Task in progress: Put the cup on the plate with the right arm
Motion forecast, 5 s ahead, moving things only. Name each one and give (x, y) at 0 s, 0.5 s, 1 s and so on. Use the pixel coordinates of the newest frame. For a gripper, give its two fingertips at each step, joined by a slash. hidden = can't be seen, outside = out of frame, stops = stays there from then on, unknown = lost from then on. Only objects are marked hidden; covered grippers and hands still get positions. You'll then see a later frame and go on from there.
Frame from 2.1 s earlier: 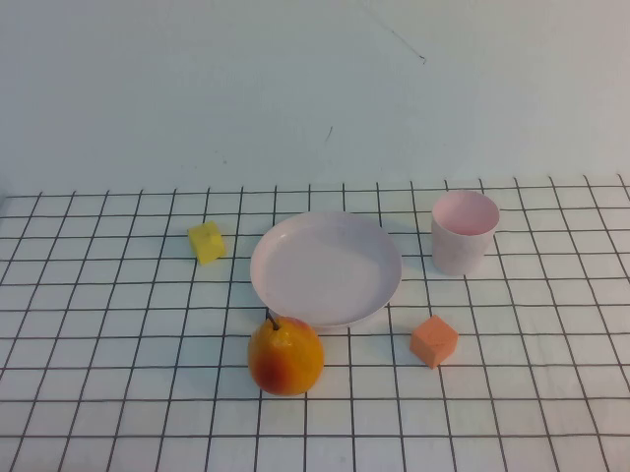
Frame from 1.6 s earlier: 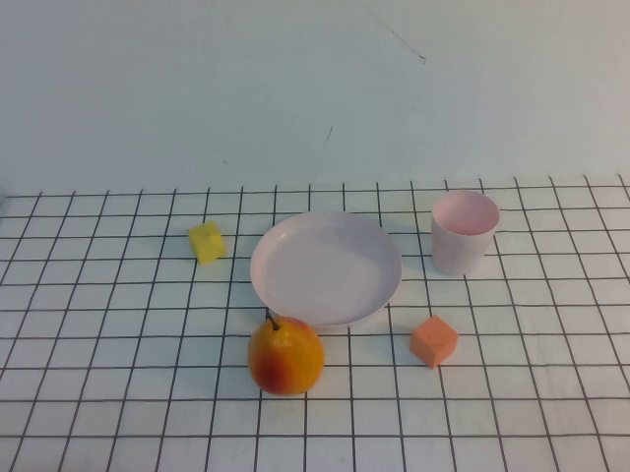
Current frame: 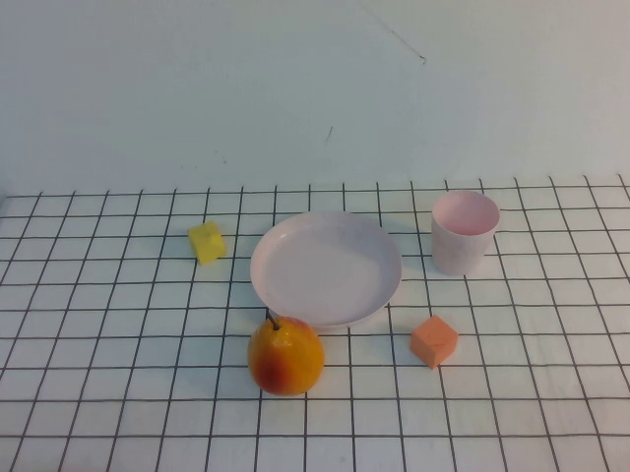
robot's right gripper: outside outside outside outside outside outside outside outside outside (547, 163)/(578, 142) (491, 182)/(516, 165)

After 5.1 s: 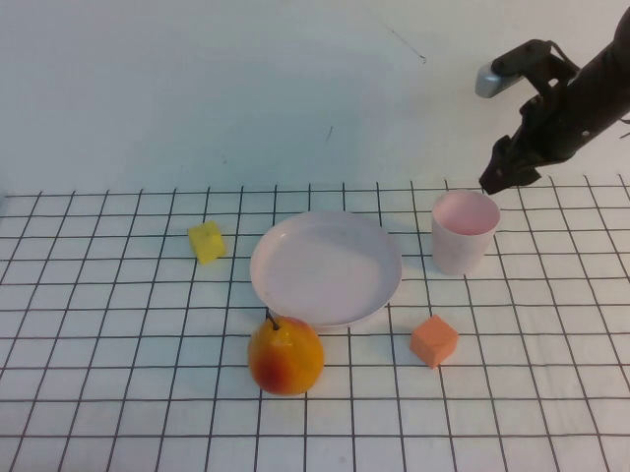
pink cup: (464, 232) (444, 223) (383, 223) (339, 244) (332, 241) stops
robot's right gripper: (487, 184)/(511, 167) (474, 223)/(479, 218) (363, 198)/(364, 197) (347, 222)/(347, 221) (345, 230)/(353, 219) (354, 99)/(369, 78) outside outside outside outside outside

